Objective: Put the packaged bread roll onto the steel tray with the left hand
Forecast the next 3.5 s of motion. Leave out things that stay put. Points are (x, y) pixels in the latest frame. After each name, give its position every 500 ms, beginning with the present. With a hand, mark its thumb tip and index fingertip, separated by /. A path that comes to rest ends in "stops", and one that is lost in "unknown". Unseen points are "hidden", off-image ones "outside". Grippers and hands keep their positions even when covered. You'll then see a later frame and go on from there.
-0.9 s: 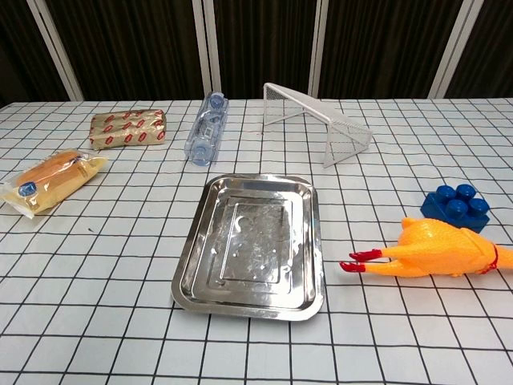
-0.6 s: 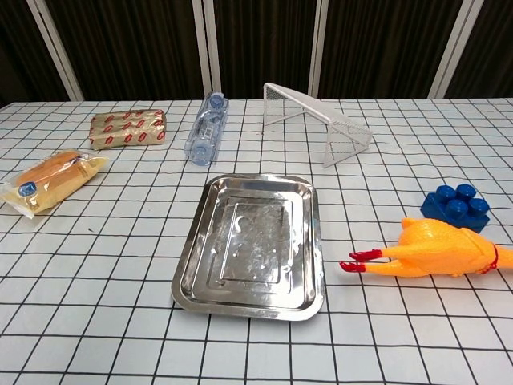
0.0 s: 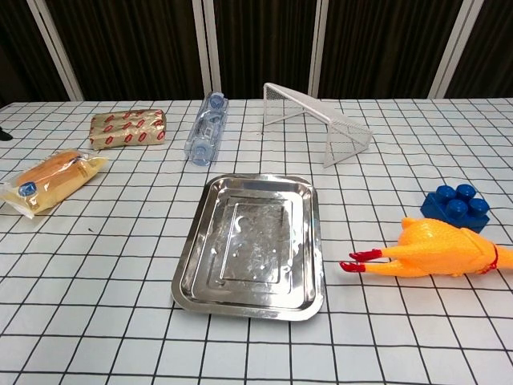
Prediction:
packaged bread roll: (54, 181) (56, 180) (59, 179) (57, 178) (83, 156) (221, 156) (262, 187) (277, 205)
left robot hand: (0, 205)/(11, 137) (12, 207)/(44, 137) (24, 212)/(63, 144) (26, 200)/(60, 152) (54, 176)/(91, 130) (198, 177)/(230, 132) (245, 209)/(293, 142) (165, 197)/(222, 101)

